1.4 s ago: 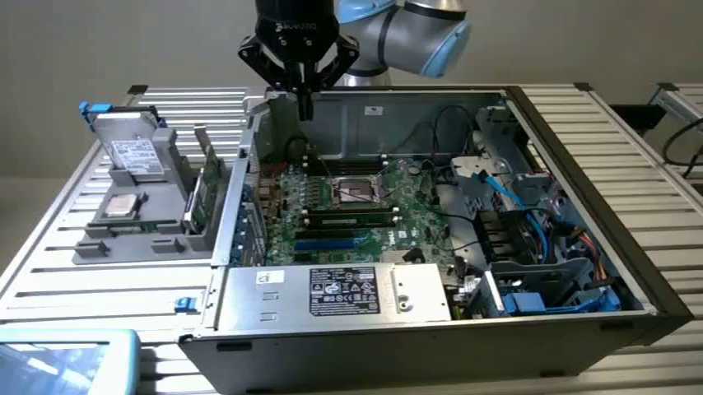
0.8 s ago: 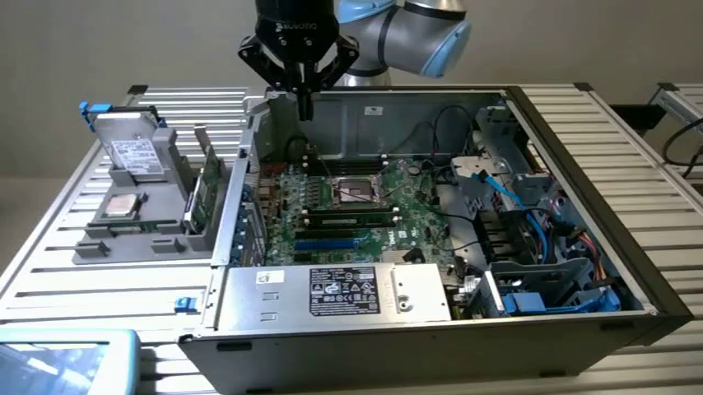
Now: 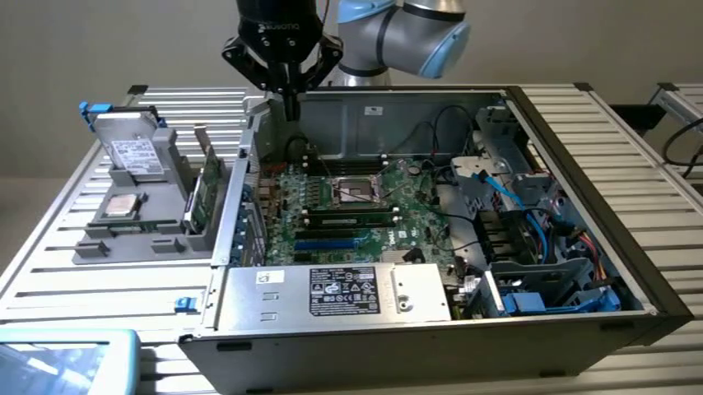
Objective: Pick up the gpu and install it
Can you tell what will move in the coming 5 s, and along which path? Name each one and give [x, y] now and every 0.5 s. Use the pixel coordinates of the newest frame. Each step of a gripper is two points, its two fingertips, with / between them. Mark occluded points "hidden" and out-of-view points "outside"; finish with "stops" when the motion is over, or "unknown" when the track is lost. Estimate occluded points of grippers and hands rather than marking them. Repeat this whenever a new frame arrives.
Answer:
gripper: [294, 114]/[293, 114] [277, 115]/[276, 115] [259, 118]/[258, 118] [242, 121]/[240, 121] [224, 124]/[222, 124] [206, 127]/[205, 127] [189, 129]/[187, 129] [175, 129]/[174, 129] stops

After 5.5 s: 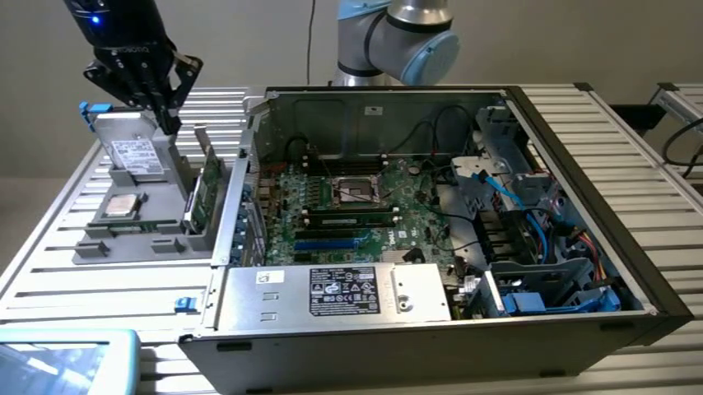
gripper: [173, 128]/[172, 128] [181, 128]/[164, 128] [187, 127]/[157, 127] [187, 131]/[153, 132] [187, 136]/[153, 137] [189, 141]/[155, 143] [191, 146]/[157, 148] [193, 152]/[160, 153] [195, 157]/[162, 158] [196, 162]/[164, 164] [198, 167]/[166, 168]

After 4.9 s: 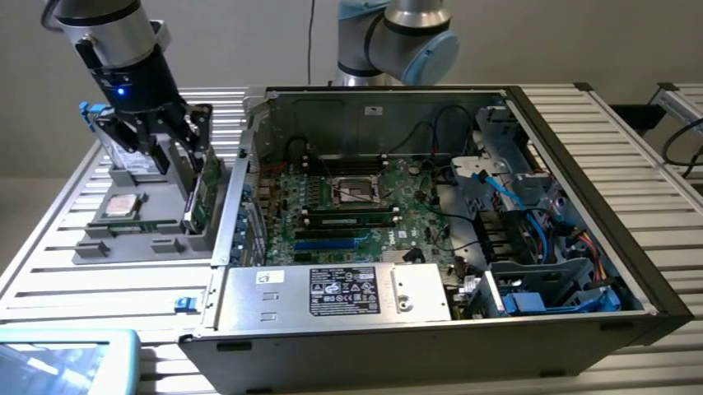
gripper: [198, 166]/[166, 168] [200, 170]/[168, 171] [201, 174]/[170, 175] [203, 178]/[172, 179] [205, 183]/[175, 184] [207, 186]/[177, 188] [208, 187]/[179, 189] [210, 188]/[180, 190] [212, 190]/[182, 192] stops

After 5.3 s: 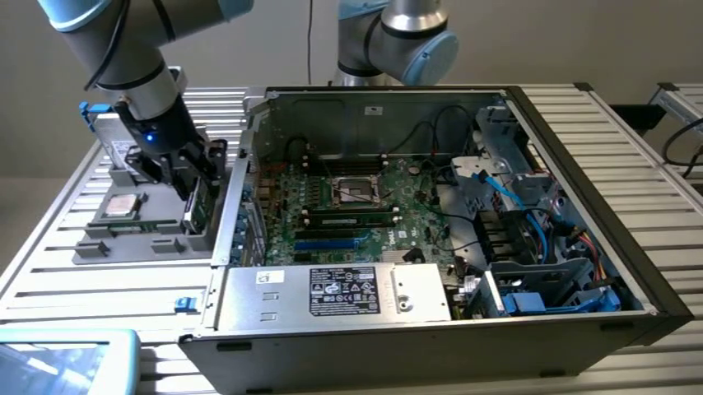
green graphics card: [203, 190] [203, 190] [203, 190] [202, 188] [198, 182] [193, 173] [189, 164] [184, 153] [180, 143] [177, 131] [175, 117]
gripper: [214, 192]/[186, 194] [213, 193]/[189, 194] [207, 194]/[195, 194] [207, 193]/[196, 194] [203, 184]/[192, 185] [199, 174]/[187, 175] [195, 163]/[182, 164] [191, 151]/[178, 152] [186, 139]/[173, 139] [182, 125]/[169, 126] [182, 111]/[168, 111]

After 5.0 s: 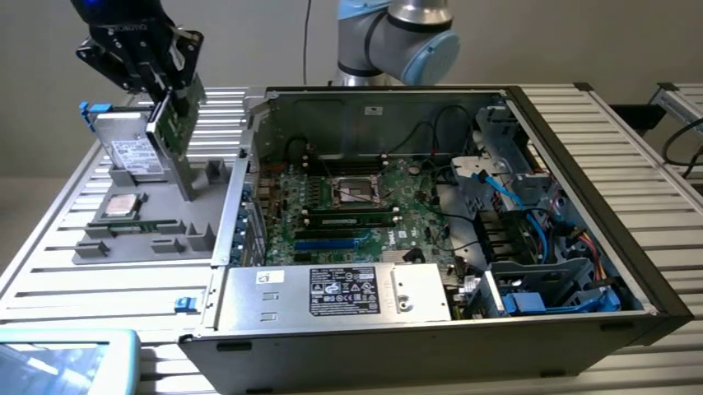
green graphics card: [175, 117] [177, 105] [181, 95] [190, 87] [199, 84] [210, 82] [229, 82] [246, 86] [261, 92] [277, 99] [294, 106]
gripper: [182, 111]/[168, 111] [184, 95]/[170, 96] [186, 87]/[171, 88] [196, 78]/[180, 78] [208, 72]/[192, 72] [219, 72]/[203, 72] [238, 72]/[223, 71] [256, 73]/[240, 73] [274, 80]/[258, 80] [287, 89]/[271, 88] [302, 96]/[287, 96]

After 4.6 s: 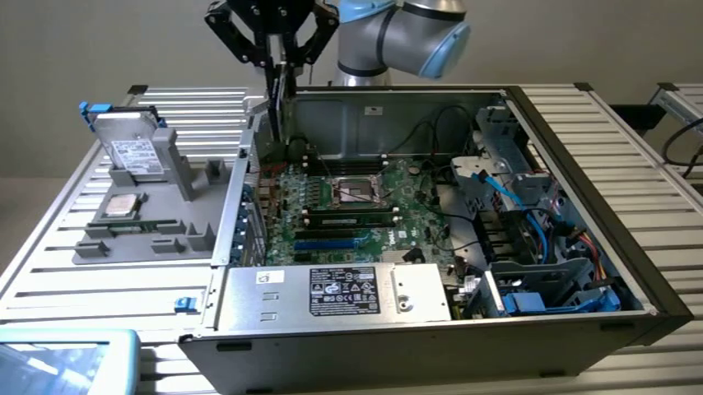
green graphics card: [279, 101] [297, 107] [316, 114] [332, 120] [336, 124] [339, 128] [345, 132] [355, 135] [361, 137] stops
gripper: [289, 90]/[274, 90] [306, 97]/[291, 97] [325, 104]/[310, 104] [339, 111]/[325, 111] [345, 116]/[331, 116] [346, 117]/[331, 117] [347, 121]/[333, 121] [357, 125]/[342, 125] [365, 129]/[351, 129] stops

